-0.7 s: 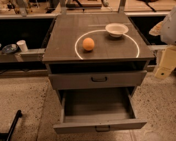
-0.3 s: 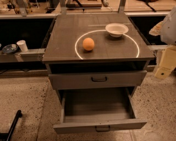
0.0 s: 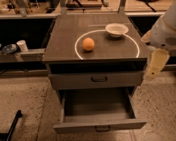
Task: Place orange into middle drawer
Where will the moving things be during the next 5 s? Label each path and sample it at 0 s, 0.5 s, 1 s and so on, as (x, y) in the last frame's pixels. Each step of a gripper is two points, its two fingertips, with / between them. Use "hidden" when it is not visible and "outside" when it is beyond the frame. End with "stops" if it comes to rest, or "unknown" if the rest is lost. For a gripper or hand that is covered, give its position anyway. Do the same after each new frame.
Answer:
robot gripper with yellow fingers: (148, 79)/(142, 40) (134, 80)/(129, 50) (126, 78)/(122, 51) (117, 72)/(113, 45) (102, 62)/(98, 35) (91, 55)/(88, 30) (84, 53)/(84, 30) (83, 53)/(85, 31) (83, 53)/(85, 34) (83, 51)/(83, 39) (83, 53)/(81, 42)

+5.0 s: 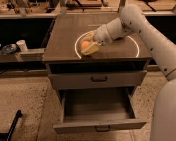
orange: (87, 47) (92, 56) (97, 65) (100, 72) (107, 87) (113, 99) (109, 99) (106, 98) (106, 99) (105, 101) (106, 103)
robot gripper with yellow fingers: (83, 53)/(81, 42) (88, 62)/(86, 51) (93, 72)/(91, 59) (95, 78)/(94, 66) (102, 92)/(102, 81) (108, 105)/(108, 93) (104, 103)/(106, 92) (100, 102)/(103, 92) (100, 103)/(103, 92) (100, 105)/(103, 95) (101, 108)/(104, 97)

